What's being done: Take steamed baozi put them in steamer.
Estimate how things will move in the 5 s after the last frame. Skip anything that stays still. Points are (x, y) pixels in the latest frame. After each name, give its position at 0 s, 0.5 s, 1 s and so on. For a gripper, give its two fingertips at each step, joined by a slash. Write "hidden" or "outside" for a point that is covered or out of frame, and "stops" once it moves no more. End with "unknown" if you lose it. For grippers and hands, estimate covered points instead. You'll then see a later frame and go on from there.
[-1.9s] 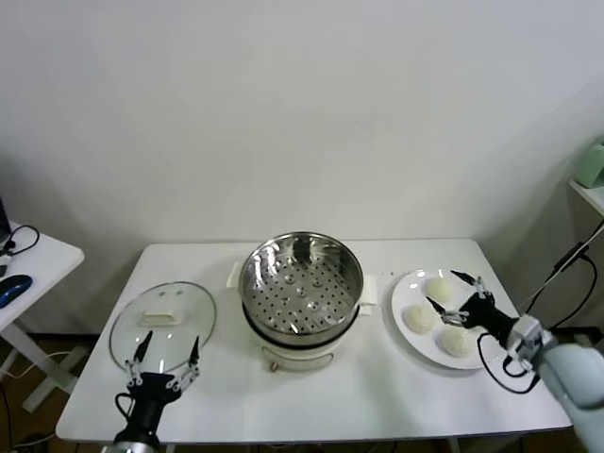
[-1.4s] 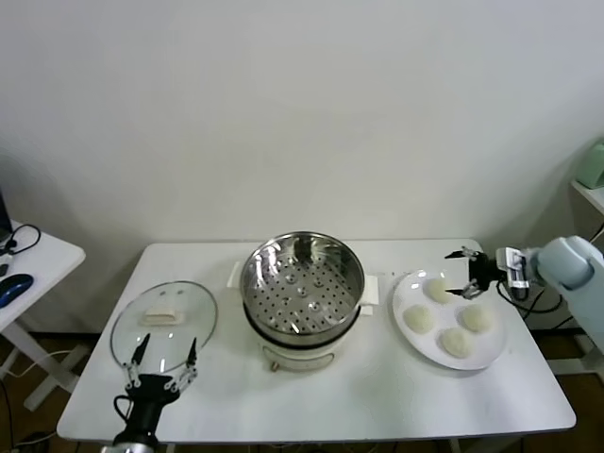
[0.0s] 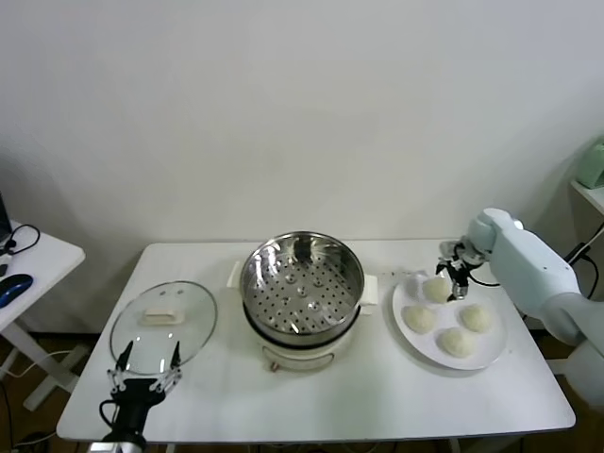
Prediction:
white baozi: (439, 290) (437, 290) (437, 284) (411, 270) (367, 252) (323, 235) (299, 257) (301, 265) stops
robot's left gripper: (129, 346)/(174, 345) (128, 348)/(173, 347) (127, 349)/(172, 347) (128, 348)/(173, 347) (131, 352)/(176, 351) (124, 354)/(170, 353) (125, 359)/(171, 358) stops
robot's right gripper: (436, 277)/(445, 305) (434, 281)/(442, 306) (435, 274)/(444, 299) (415, 239)/(431, 262) (356, 220)/(383, 237) (299, 242)/(330, 247) (284, 260)/(315, 262) (286, 267)/(316, 269) (289, 271)/(319, 273) (288, 273)/(322, 276) (291, 257)/(326, 263)

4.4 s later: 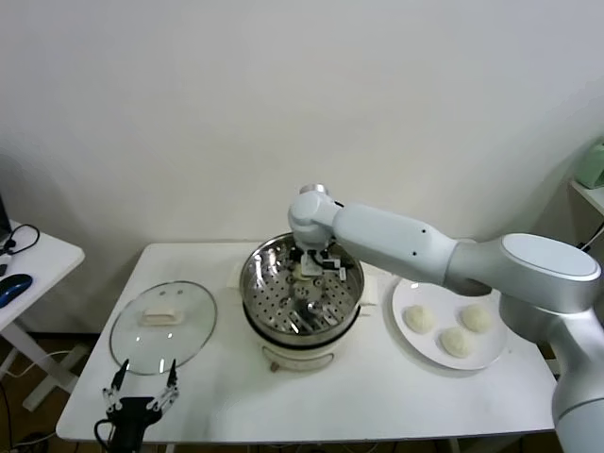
white baozi: (419, 318) (419, 318) (419, 318) (419, 318) (419, 318) (419, 318) (419, 318) (417, 310) (416, 289) (387, 238) (329, 226)
robot's left gripper: (125, 364)/(171, 362) (124, 363)/(170, 362) (128, 353)/(174, 352) (133, 347)/(178, 346) (130, 352)/(175, 350) (131, 356)/(177, 353) (130, 356)/(176, 353) (130, 356)/(175, 354) (132, 355)/(178, 353) (140, 349)/(186, 348) (145, 341)/(191, 342)
robot's right gripper: (289, 274)/(322, 276) (288, 262)/(322, 267) (347, 232)/(376, 256) (416, 255)/(430, 289) (430, 294)/(441, 327) (416, 301)/(425, 332) (412, 306)/(421, 337) (412, 307)/(419, 333) (411, 283)/(416, 308) (385, 216)/(386, 240) (316, 215)/(316, 239)

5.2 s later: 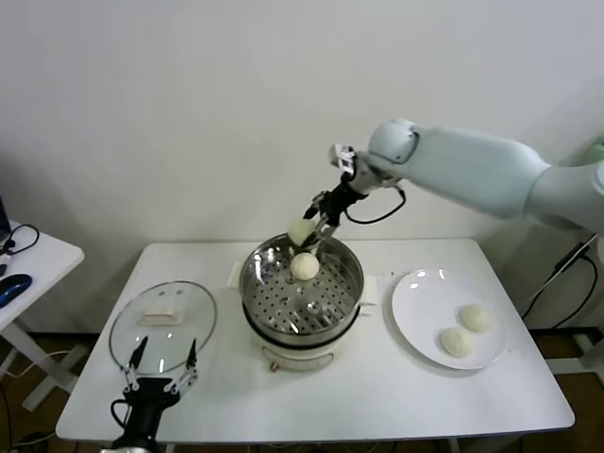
white baozi: (302, 232) (288, 265) (281, 283) (279, 291) (278, 294) stops
robot's left gripper: (144, 341)/(190, 342) (144, 343)/(191, 345) (144, 345)/(190, 346) (145, 345)/(191, 346) (146, 343)/(192, 345) (143, 337)/(190, 337) (149, 326)/(196, 328) (148, 332)/(194, 332) (142, 342)/(188, 342) (142, 345)/(187, 346) (142, 348)/(187, 348)
robot's right gripper: (296, 230)/(297, 254) (279, 264)/(282, 288) (275, 280)/(279, 304) (273, 285)/(277, 309) (273, 282)/(278, 312) (294, 269)/(302, 300) (377, 260)/(392, 294) (446, 297)/(464, 332) (458, 320)/(474, 354) (446, 327)/(461, 360) (444, 329)/(457, 357)

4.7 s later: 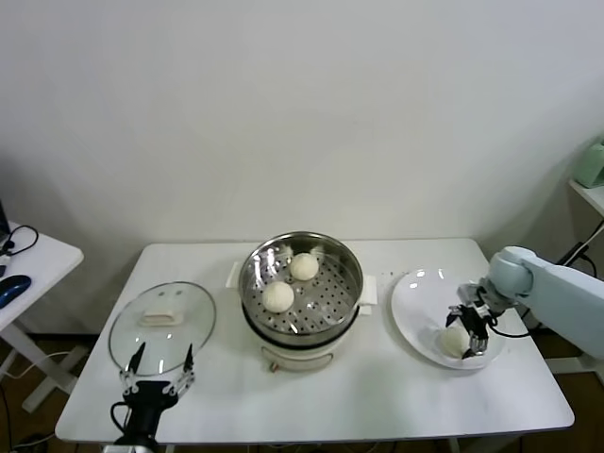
white baozi: (457, 342) (455, 340) (454, 328) (420, 282) (365, 259) (321, 280) (320, 307) (319, 316) (316, 318) (313, 318) (311, 316)
robot's right gripper: (445, 328)/(460, 360) (444, 331)/(456, 357) (442, 320)/(456, 345) (406, 264)/(428, 285) (348, 245)/(378, 253) (303, 286)/(333, 283) (303, 313)/(331, 305) (303, 323)/(331, 314) (299, 328)/(326, 318) (293, 331)/(330, 320) (290, 313)/(328, 305)

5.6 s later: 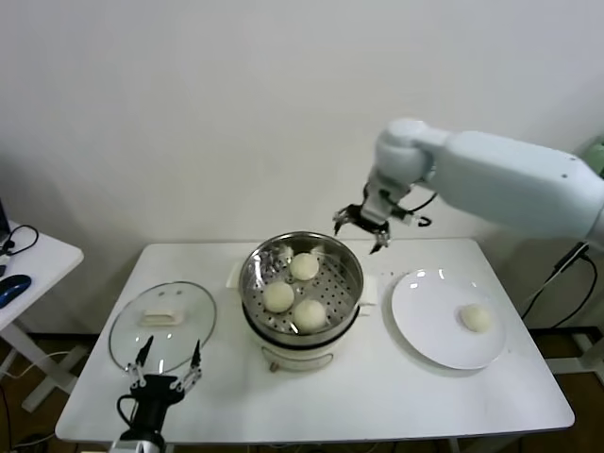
white baozi: (476, 317) (476, 317) (476, 317) (476, 317) (476, 317) (474, 317) (472, 315) (464, 299) (427, 240) (365, 222) (336, 250)
robot's left gripper: (149, 341)/(194, 344) (150, 335)/(196, 339) (157, 336)/(202, 340) (160, 337)/(204, 341) (159, 340)/(203, 345) (162, 340)/(205, 345) (161, 341)/(204, 345) (163, 341)/(206, 346) (170, 336)/(213, 341) (180, 329)/(223, 336) (183, 325)/(226, 332)
robot's right gripper: (334, 239)/(369, 259) (420, 222)/(438, 254) (463, 262)/(477, 293) (474, 291)/(489, 322) (470, 302)/(485, 332) (465, 302)/(480, 332) (464, 306)/(477, 332) (459, 296)/(470, 321) (427, 237)/(435, 261) (361, 207)/(367, 231) (332, 243)/(338, 267)

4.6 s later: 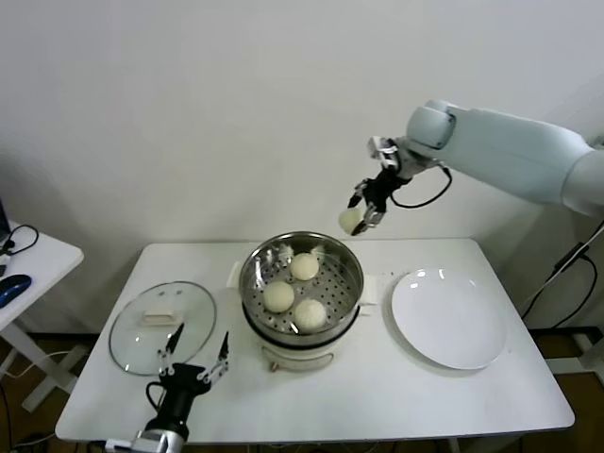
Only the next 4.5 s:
white baozi: (352, 221) (335, 256) (334, 275) (335, 282) stops
robot's left gripper: (180, 328)/(223, 335) (185, 325)/(228, 332) (184, 327)/(227, 334) (192, 325)/(234, 333) (195, 324)/(236, 332) (198, 326)/(239, 335) (191, 324)/(233, 332) (178, 316)/(221, 323) (174, 318)/(218, 324) (164, 315)/(208, 319)
robot's right gripper: (350, 211)/(355, 236) (330, 249)/(336, 273) (325, 270)/(332, 293) (330, 275)/(337, 299) (329, 278)/(337, 301) (327, 270)/(336, 299) (318, 241)/(325, 272) (324, 220)/(323, 256) (347, 204)/(328, 237) (395, 228)/(363, 249)

